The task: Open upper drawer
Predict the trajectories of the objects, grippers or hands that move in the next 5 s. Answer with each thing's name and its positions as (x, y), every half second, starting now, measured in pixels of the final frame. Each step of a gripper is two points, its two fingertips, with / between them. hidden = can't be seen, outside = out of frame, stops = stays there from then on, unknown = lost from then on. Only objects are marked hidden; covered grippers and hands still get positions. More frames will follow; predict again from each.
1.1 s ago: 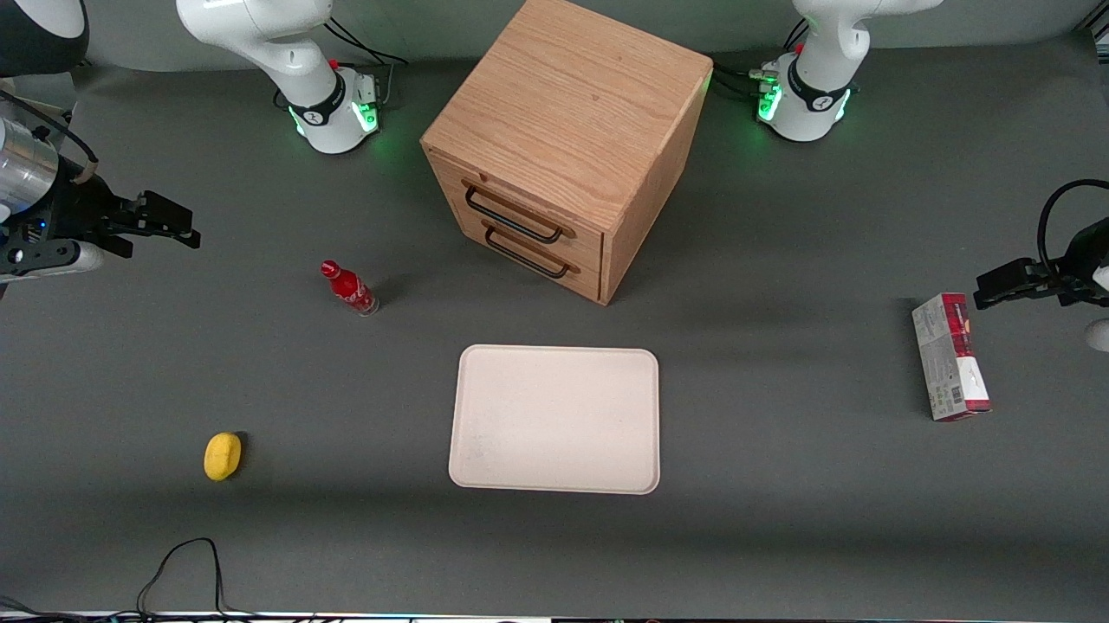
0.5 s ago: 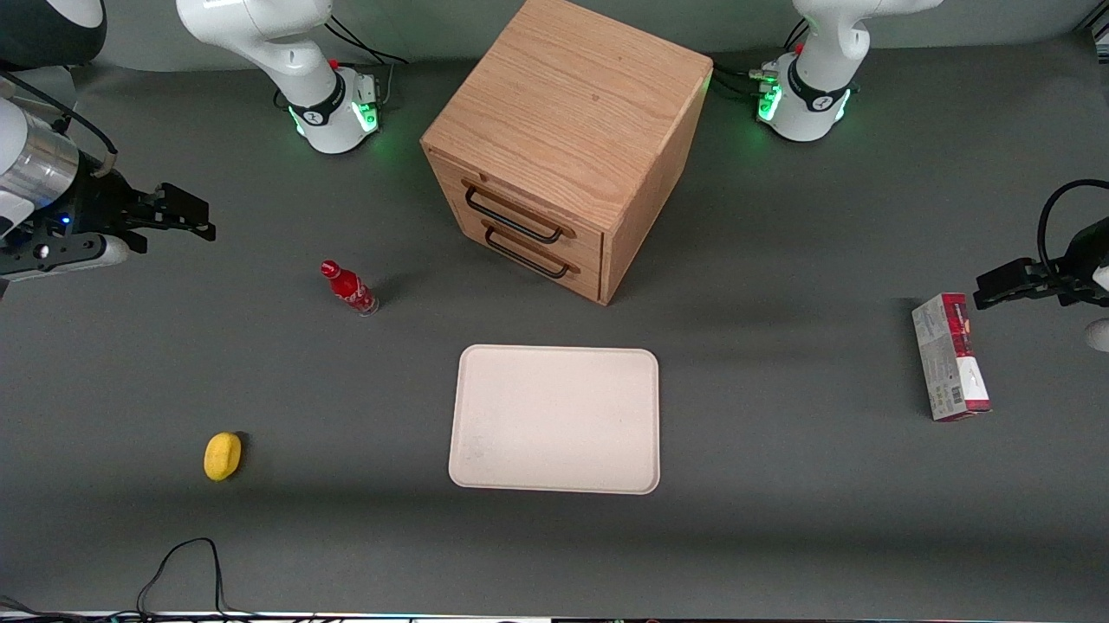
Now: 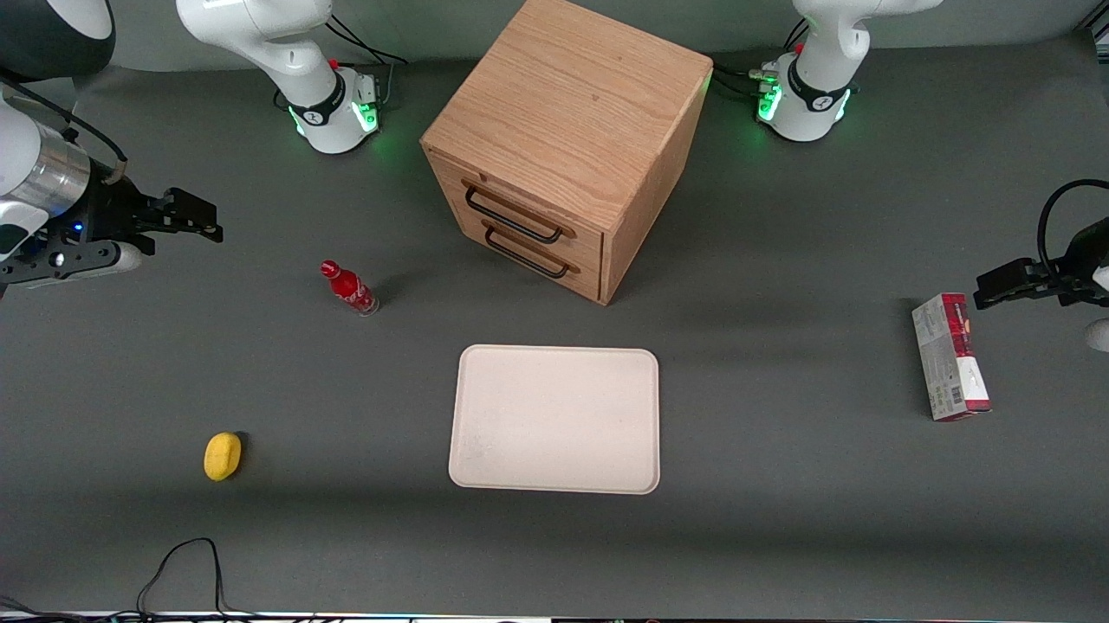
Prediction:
wooden upper drawer with black handle: (558, 151) (558, 151) (558, 151) (558, 151) (558, 151) (558, 151) (558, 151) (557, 153) (553, 158) (541, 175) (531, 192)
gripper: (157, 248)/(219, 236) (218, 260)/(278, 235) (360, 267)/(402, 218) (451, 260)/(478, 207) (487, 266)/(509, 214) (500, 267)/(521, 215) (493, 274)/(515, 223) (490, 270)/(512, 221) (484, 276)/(507, 228) (469, 295)/(495, 248) (454, 311)/(482, 265)

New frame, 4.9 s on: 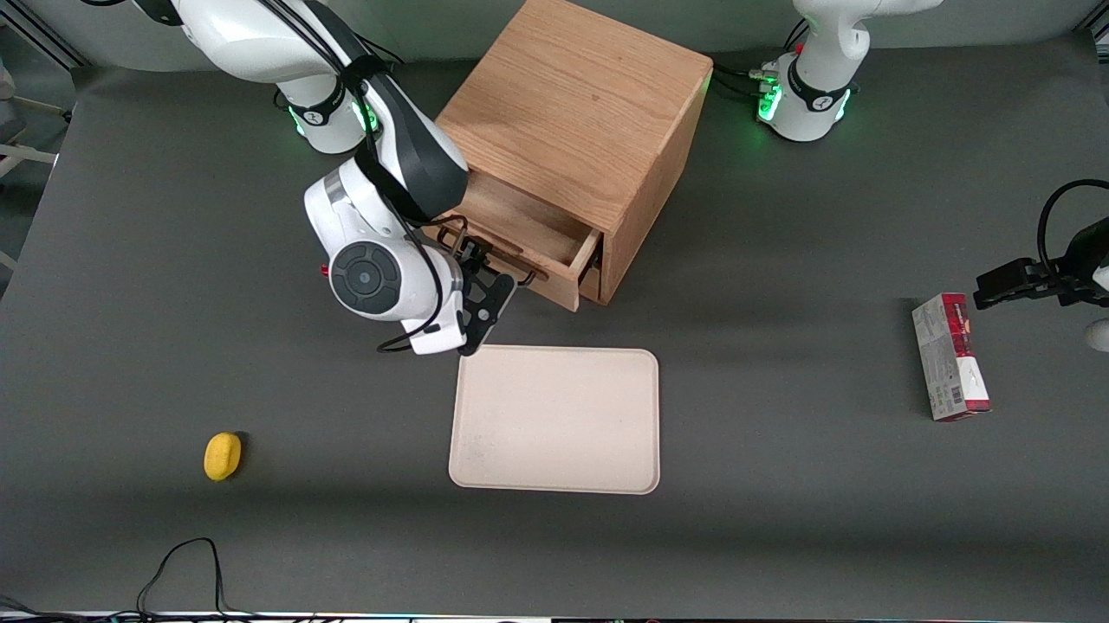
wooden upper drawer with black handle: (532, 190) (523, 204) (513, 219) (502, 236) (493, 250) (485, 264) (480, 270) (478, 273) stops
gripper: (456, 308)/(483, 262) (450, 326)/(479, 281) (443, 349)/(473, 303) (424, 364)/(455, 319) (414, 377)/(447, 333) (399, 394)/(432, 350) (387, 402)/(422, 358) (383, 409)/(418, 365) (366, 419)/(404, 375) (345, 415)/(384, 369) (257, 360)/(304, 316)

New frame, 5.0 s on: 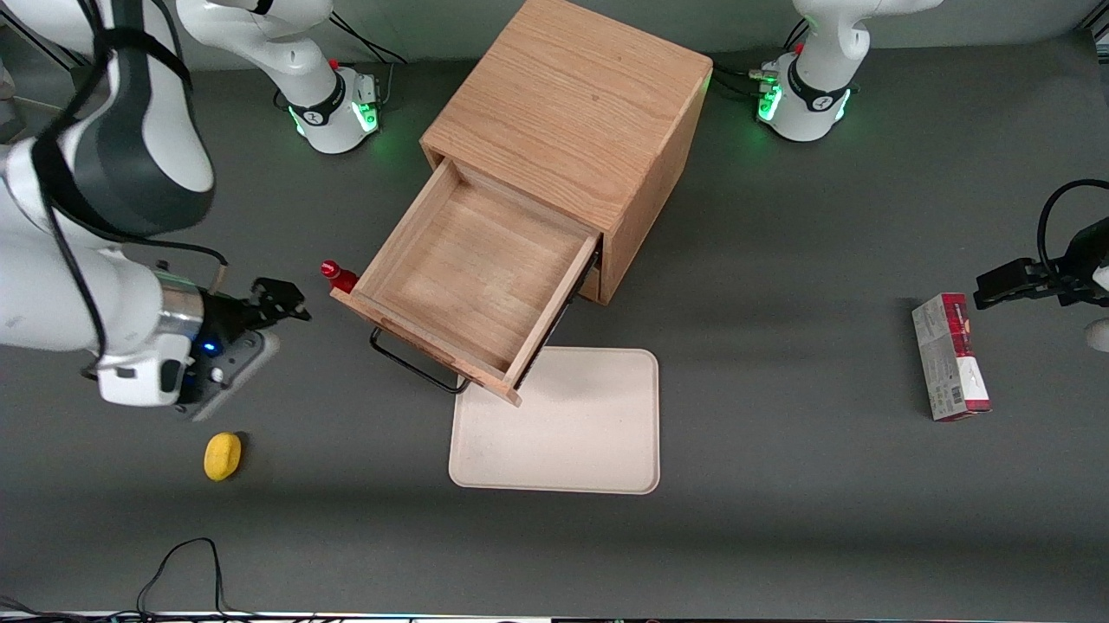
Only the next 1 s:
gripper: (257, 360)/(304, 316) (180, 295)/(234, 269) (161, 264)/(219, 246)

